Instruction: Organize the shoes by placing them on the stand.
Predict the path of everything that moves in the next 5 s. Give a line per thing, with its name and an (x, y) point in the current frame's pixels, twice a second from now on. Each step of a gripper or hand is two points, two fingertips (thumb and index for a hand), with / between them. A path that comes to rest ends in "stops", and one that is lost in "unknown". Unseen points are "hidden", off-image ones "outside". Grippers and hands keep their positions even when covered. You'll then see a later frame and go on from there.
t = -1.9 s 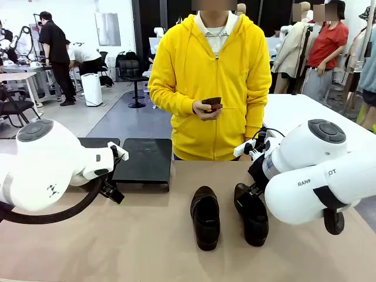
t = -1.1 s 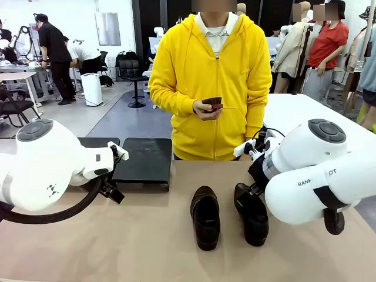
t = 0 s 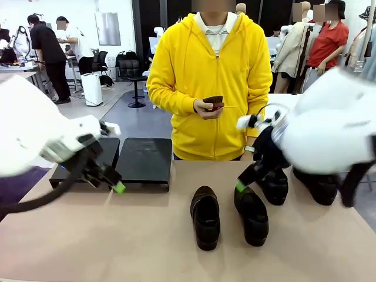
black leather shoe: (206, 217) (206, 217) (206, 217) (206, 217) (206, 212) (206, 186) (206, 160) (205, 137) (201, 127) (198, 120) (199, 120)
brown shoe brush: (213, 102) (213, 102) (211, 103) (208, 106) (201, 110) (196, 109) (190, 109) (185, 108) (182, 105) (181, 102) (192, 96)
hand on the left: (213, 106)/(223, 108) (211, 106)/(222, 109) (209, 107)/(220, 110) (207, 110)/(217, 113) (198, 113)/(209, 116) (191, 112)/(203, 116) (185, 111)/(197, 115) (179, 110)/(192, 114) (177, 108)/(189, 110) (176, 104)/(187, 106) (188, 91)/(195, 94)
hand on the right: (240, 164)/(244, 172) (239, 164)/(243, 171) (232, 155)/(235, 162) (229, 148)/(232, 159) (221, 168)/(225, 188) (218, 154)/(223, 174) (215, 140)/(220, 160) (212, 127)/(217, 147) (208, 117)/(212, 137) (205, 111)/(209, 130) (206, 111)/(209, 130)
robot's left gripper: (118, 188)/(98, 182) (22, 155)/(13, 161) outside outside stops
robot's right gripper: (262, 174)/(242, 184) (346, 141)/(319, 142) outside outside/(365, 142) outside/(359, 141) (374, 131)/(343, 126) outside outside/(350, 133) (331, 143)/(302, 138) (318, 160)/(291, 156) (302, 171)/(278, 168)

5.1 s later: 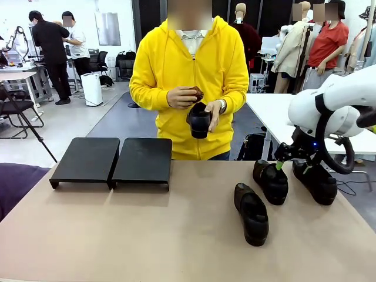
black leather shoe: (199, 120) (204, 122) (205, 122) (206, 122) (204, 122) (202, 121) (202, 120) (205, 142) (206, 189) (209, 215) (209, 217)
black leather shoe: (271, 182) (271, 182) (271, 182) (270, 182) (270, 180) (300, 164) (326, 170) (320, 173) (318, 164) (375, 174) (351, 175)
brown shoe brush: (194, 95) (200, 102) (201, 102) (202, 103) (200, 103) (196, 96) (196, 93) (197, 95) (203, 99) (203, 103) (205, 102)
hand on the left: (192, 88)/(197, 92) (199, 95)/(208, 100) (200, 95)/(209, 100) (201, 96)/(210, 100) (199, 95)/(208, 100) (194, 89)/(201, 93) (193, 86)/(199, 91) (195, 88)/(201, 93) (201, 92)/(206, 98) (201, 95)/(206, 103) (203, 95)/(208, 102)
hand on the right: (206, 110)/(210, 130) (211, 113)/(215, 133) (212, 113)/(216, 133) (213, 112)/(217, 132) (212, 113)/(216, 133) (210, 111)/(214, 132) (210, 110)/(214, 131) (214, 132)/(219, 153) (217, 184)/(223, 210) (217, 213)/(224, 237) (219, 170)/(231, 186)
robot's right gripper: (302, 172)/(279, 168) (298, 178)/(275, 174) (290, 183)/(272, 180) (283, 183)/(277, 182) (282, 179)/(281, 179) (307, 154)/(306, 153) (345, 169)/(343, 168) (331, 171)/(329, 171) (352, 164)/(350, 164) outside (364, 173)/(362, 173)

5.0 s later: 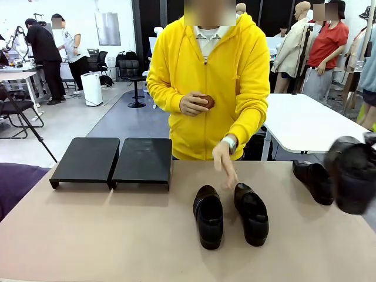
black leather shoe: (252, 214) (252, 214) (252, 214) (252, 214) (252, 214) (252, 214) (252, 213) (252, 213) (252, 203) (248, 168) hidden
black leather shoe: (351, 175) (210, 175) (167, 200) (160, 215) (160, 222) (162, 227) stops
hand on the right: (219, 170)/(231, 186) (229, 148)/(235, 159) outside outside outside (243, 153)/(250, 160) (250, 173)/(257, 188) (258, 193)/(265, 215) (263, 200)/(271, 227) (259, 163)/(268, 189) outside
robot's right gripper: (364, 173)/(362, 173) (214, 169)/(213, 168) (178, 199)/(176, 199) (171, 218)/(170, 217) (169, 223)/(168, 223) (174, 218)/(159, 213) (182, 197)/(153, 188) (172, 204)/(143, 196) (161, 207)/(132, 200) (176, 199)/(147, 192) (254, 183)/(220, 175)

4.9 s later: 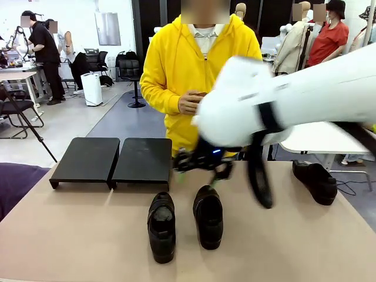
black leather shoe: hidden (214, 125) (211, 122) (210, 121) (216, 122) (224, 123) (229, 124) (231, 123) stops
brown shoe brush: (201, 99) (198, 98) (195, 98) (195, 97) (202, 97) (211, 97) (218, 98) (222, 100) stops
hand on the left: (200, 92)/(204, 99) (195, 92)/(201, 97) (193, 91)/(198, 96) (192, 91)/(198, 96) (200, 90)/(206, 95) (209, 90)/(216, 94) (216, 91)/(223, 95) (220, 92)/(228, 96) (224, 93)/(232, 98) stops
hand on the right: outside (222, 118)/(225, 139) (218, 113)/(222, 134) (217, 111)/(222, 132) (224, 112)/(228, 134) (232, 113)/(236, 136) (238, 114)/(241, 137) (240, 114)/(243, 137) stops
robot's left gripper: outside outside outside outside outside outside outside outside (135, 214)/(111, 212) (148, 215)/(123, 213) (167, 198)/(139, 205)
robot's right gripper: (224, 185)/(193, 179) outside/(357, 171) outside outside stops

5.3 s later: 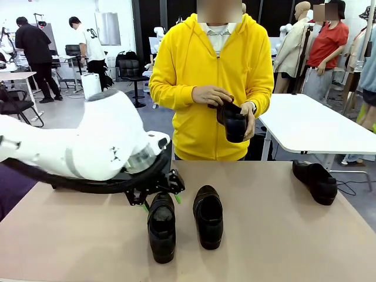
black leather shoe: (162, 227) (162, 227) (162, 227) (161, 227) (160, 226) (156, 221) (111, 202) (99, 200) (101, 187) (99, 164) (103, 143)
robot's left gripper: (179, 200)/(150, 208) (185, 209)/(157, 215) (185, 219)/(160, 224) (178, 224)/(166, 226) (173, 224)/(172, 225) (166, 217)/(165, 217) (121, 193)/(120, 193) (117, 196)/(115, 196) (118, 191)/(116, 190) (105, 157)/(103, 157) (116, 137)/(115, 137)

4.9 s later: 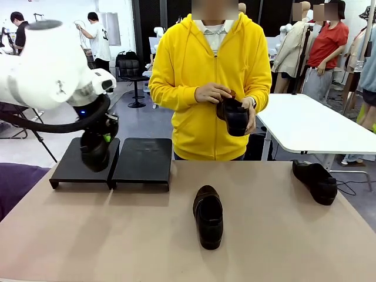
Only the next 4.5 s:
black leather shoe: (99, 143) (119, 144) (122, 144) (126, 148) (128, 153) stops
robot's left gripper: (109, 139)/(108, 139) (126, 142)/(125, 142) (129, 143)/(128, 143) (133, 145)/(131, 145) (138, 142)/(126, 141) (141, 142)/(119, 141) (81, 169)/(68, 175) (44, 181)/(32, 192) (52, 179)/(40, 188) (51, 179)/(39, 188)

